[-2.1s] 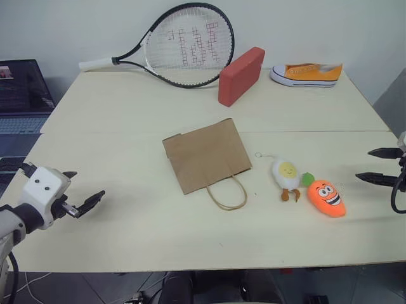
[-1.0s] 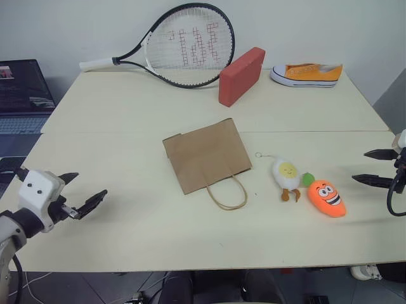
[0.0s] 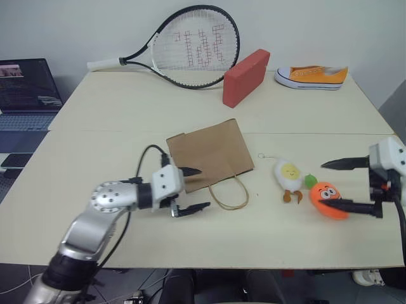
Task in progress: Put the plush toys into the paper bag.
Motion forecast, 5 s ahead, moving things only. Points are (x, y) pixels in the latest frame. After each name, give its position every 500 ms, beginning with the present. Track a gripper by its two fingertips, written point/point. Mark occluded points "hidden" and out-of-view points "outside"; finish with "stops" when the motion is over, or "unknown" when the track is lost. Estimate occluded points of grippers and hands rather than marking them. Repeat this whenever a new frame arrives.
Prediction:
brown paper bag: (211, 156) (213, 155) (213, 155) (211, 153) (213, 150) (215, 142) (219, 137) (222, 140) (226, 143) (226, 144) (219, 142)
left gripper: (202, 172)/(211, 203) (227, 187)/(232, 211) (238, 194)/(240, 199) (238, 170)/(240, 174) (239, 160)/(240, 163) (227, 111)/(229, 114) (223, 87)/(225, 91) (233, 111)/(235, 114) (243, 124)/(246, 127) (242, 111)/(245, 114) (226, 66)/(228, 70)
right gripper: (320, 166)/(318, 201) (300, 188)/(298, 228) (293, 192)/(291, 231) (243, 192)/(235, 223) (223, 191)/(216, 205) (221, 192)/(217, 197) (224, 188)/(220, 194) (236, 178)/(228, 193) (237, 166)/(228, 181) (225, 159)/(220, 164) (225, 164)/(223, 167)

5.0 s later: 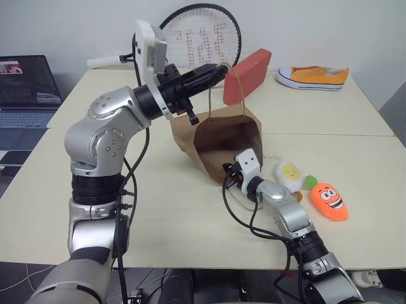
brown paper bag: (219, 142) (216, 144) (217, 146) (220, 148) (221, 148) (221, 148) (221, 148) (221, 147) (213, 146) (206, 150) (203, 152)
fried egg plush toy: (289, 177) (289, 177) (289, 177) (289, 177) (290, 177) (292, 174) (286, 168) (247, 168) hidden (226, 168) (222, 162)
left gripper: (226, 66)/(228, 70) (230, 77)/(232, 80) (236, 99)/(238, 102) (241, 121)/(243, 124) (242, 134)/(244, 137) (243, 130)/(246, 133) (243, 129)/(245, 132) (245, 129)/(247, 132) (246, 132)/(249, 135) (241, 126)/(244, 130) (241, 131)/(243, 135)
right gripper: (225, 164)/(223, 167) (223, 164)/(220, 167) (250, 165)/(245, 173) (282, 171)/(274, 185) (297, 180)/(290, 197) (295, 177)/(289, 186) (293, 169)/(290, 173) (255, 167)/(252, 173) (234, 151)/(231, 154) (230, 159)/(227, 163) (229, 159)/(226, 163)

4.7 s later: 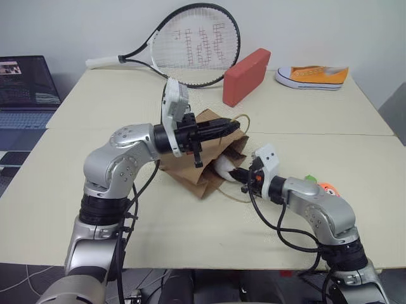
fried egg plush toy: (226, 168) (220, 158) hidden (218, 156) (218, 156) (219, 156) (219, 156) (217, 156) (216, 155) (216, 155) hidden
orange carrot plush toy: (327, 198) (327, 198) (327, 198) hidden (327, 198) (327, 198) (329, 198) (300, 191) (259, 184) (215, 177) (202, 170)
left gripper: (238, 122)/(240, 125) (242, 137)/(244, 141) (242, 139)/(244, 142) (240, 132)/(242, 136) (236, 130)/(238, 133) (235, 134)/(238, 137) (237, 135)/(239, 138) (230, 131)/(232, 134) (228, 128)/(230, 132) (232, 131)/(234, 135) (235, 135)/(237, 139)
right gripper: (232, 169)/(229, 173) (226, 152)/(224, 156) (227, 150)/(222, 157) (242, 151)/(229, 161) (296, 163)/(275, 180) (342, 184)/(320, 200) (341, 202)/(320, 213) (313, 193)/(302, 202) (270, 185)/(265, 192) (222, 174)/(217, 181) (204, 164)/(200, 170)

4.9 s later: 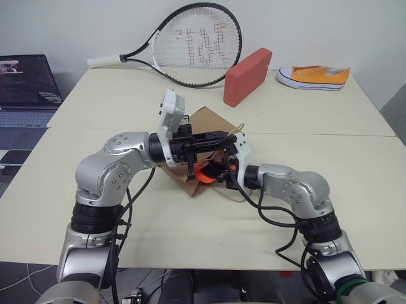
brown paper bag: (200, 151) (199, 149) (199, 149) (199, 149) (196, 150) (208, 144) (234, 141) (249, 143) (253, 144) stops
orange carrot plush toy: (203, 170) (200, 168) (198, 166) (195, 165) (192, 164) (198, 155) (221, 149) (236, 149) (240, 149) stops
left gripper: (235, 135)/(237, 139) (235, 135)/(237, 139) (233, 132)/(235, 136) (230, 128)/(232, 131) (224, 122)/(226, 125) (222, 107)/(224, 110) (232, 93)/(234, 96) (230, 88)/(237, 100) (214, 92)/(226, 114) (207, 113)/(220, 134) (212, 130)/(226, 150)
right gripper: (204, 164)/(200, 170) (202, 162)/(197, 170) (219, 165)/(210, 177) (248, 173)/(233, 188) (245, 178)/(237, 185) (258, 152)/(255, 155) (282, 116)/(280, 119) (290, 102)/(287, 105) (296, 100)/(293, 103) (303, 121)/(297, 135) (297, 147)/(286, 176)

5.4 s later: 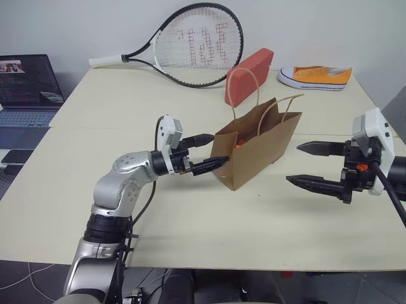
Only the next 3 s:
brown paper bag: (254, 144) (254, 144) (256, 144) (259, 147) (270, 152) (268, 161) (265, 171)
left gripper: (215, 137)/(229, 158) (223, 137)/(239, 158) (230, 138)/(245, 154) (236, 144)/(239, 146) (238, 139)/(240, 141) (227, 146)/(229, 157) (215, 153)/(217, 173)
right gripper: (296, 148)/(285, 177) (298, 146)/(287, 176) (299, 143)/(287, 174) (295, 141)/(283, 177) (305, 152)/(295, 194) (312, 157)/(302, 200) (319, 163)/(309, 205)

